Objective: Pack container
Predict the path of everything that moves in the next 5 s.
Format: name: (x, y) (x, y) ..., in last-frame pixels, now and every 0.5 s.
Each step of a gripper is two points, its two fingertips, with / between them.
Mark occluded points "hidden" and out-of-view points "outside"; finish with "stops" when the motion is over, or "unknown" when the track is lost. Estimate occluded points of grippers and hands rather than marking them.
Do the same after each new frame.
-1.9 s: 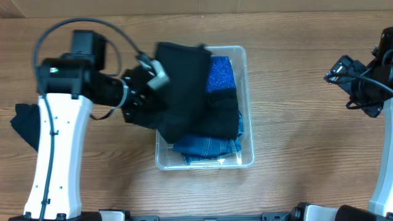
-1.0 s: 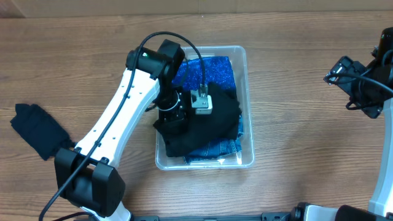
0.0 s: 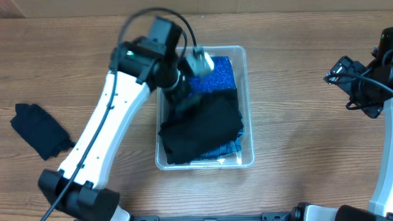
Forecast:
large black folded cloth: (200, 130) (200, 130) (204, 138) (203, 149) (203, 153) (203, 155) (201, 154) stops
clear plastic bin: (204, 107) (204, 107) (204, 107) (206, 117) (207, 121) stops
blue sequined cloth: (200, 78) (200, 78) (197, 79) (204, 87) (206, 90) stops
robot's left gripper: (182, 71)/(199, 99) (206, 89)/(209, 91) (219, 115)/(219, 115) (224, 140)/(224, 140) (224, 130)/(224, 130) (225, 147)/(225, 147) (216, 107)/(216, 107) (185, 104)/(185, 104) (183, 143)/(184, 143) (178, 145)/(178, 145) (124, 92)/(132, 93)
robot's right gripper: (329, 78)/(359, 101) (329, 78)/(359, 101) (329, 79)/(359, 102) (329, 79)/(359, 102) (329, 79)/(359, 102) (329, 79)/(359, 102) (329, 79)/(359, 102) (329, 79)/(359, 102) (329, 79)/(359, 102) (329, 79)/(359, 102) (302, 85)/(322, 95)

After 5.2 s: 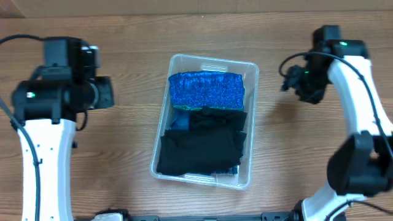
small black folded cloth: (41, 131) (41, 131) (41, 131) (41, 131) (41, 131) (41, 131) (41, 131) (45, 128) (50, 126) (63, 109) (96, 79)
clear plastic bin: (207, 121) (203, 120) (199, 119) stops
blue sequined cloth: (206, 90) (199, 90) (192, 90) stops
robot's left gripper: (97, 95)/(107, 93) (77, 99)/(89, 95) (49, 114)/(85, 98) (23, 160)/(43, 127) (28, 188)/(34, 153) (35, 173)/(40, 144) (39, 174)/(44, 146) (35, 162)/(40, 137) (62, 138)/(64, 130) (72, 131)/(72, 131) (99, 76)/(99, 76)
robot's right gripper: (280, 91)/(298, 99) (244, 87)/(262, 91) (280, 87)/(305, 98) (296, 85)/(322, 98) (296, 85)/(322, 98) (296, 85)/(322, 98) (296, 85)/(322, 98) (296, 85)/(322, 99) (295, 88)/(322, 101) stops

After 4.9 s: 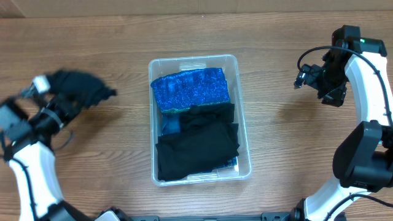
small black folded cloth: (79, 88) (165, 45) (191, 99) (205, 93) (205, 114) (199, 114) (195, 113) stops
robot's left gripper: (87, 90)/(88, 90) (170, 63)/(170, 63) (188, 109)/(188, 110) (198, 111)/(198, 112) (185, 122)/(184, 123) (180, 120)/(180, 120) (176, 90)/(177, 120) (175, 70)/(191, 97) (216, 102)/(216, 102) (210, 121)/(210, 121) (157, 57)/(189, 72)
robot's right gripper: (295, 88)/(322, 102) (295, 89)/(322, 102) (295, 89)/(322, 103) (295, 90)/(322, 103) (295, 90)/(322, 103) (295, 90)/(322, 103) (295, 90)/(322, 104) (295, 90)/(322, 103) (295, 90)/(322, 103) (295, 90)/(322, 103) (291, 81)/(320, 93)

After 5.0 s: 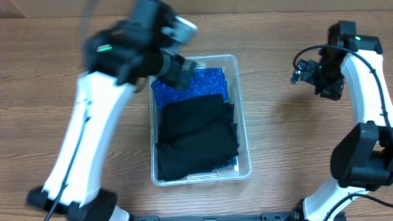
robot's left gripper: (157, 57)/(189, 72) (67, 60)/(104, 52) (67, 81)/(104, 74) (92, 145)/(128, 143) (98, 158)/(132, 155) (98, 158)/(132, 155) (98, 158)/(132, 155) (98, 158)/(132, 155) (98, 158)/(132, 155) (102, 149)/(136, 150) (104, 127)/(138, 130)
robot's right gripper: (291, 81)/(320, 93) (275, 59)/(306, 65) (299, 67)/(335, 75) (298, 126)/(332, 134) (296, 132)/(330, 141) (290, 127)/(325, 126) (279, 123)/(311, 119) (277, 125)/(308, 122) stops

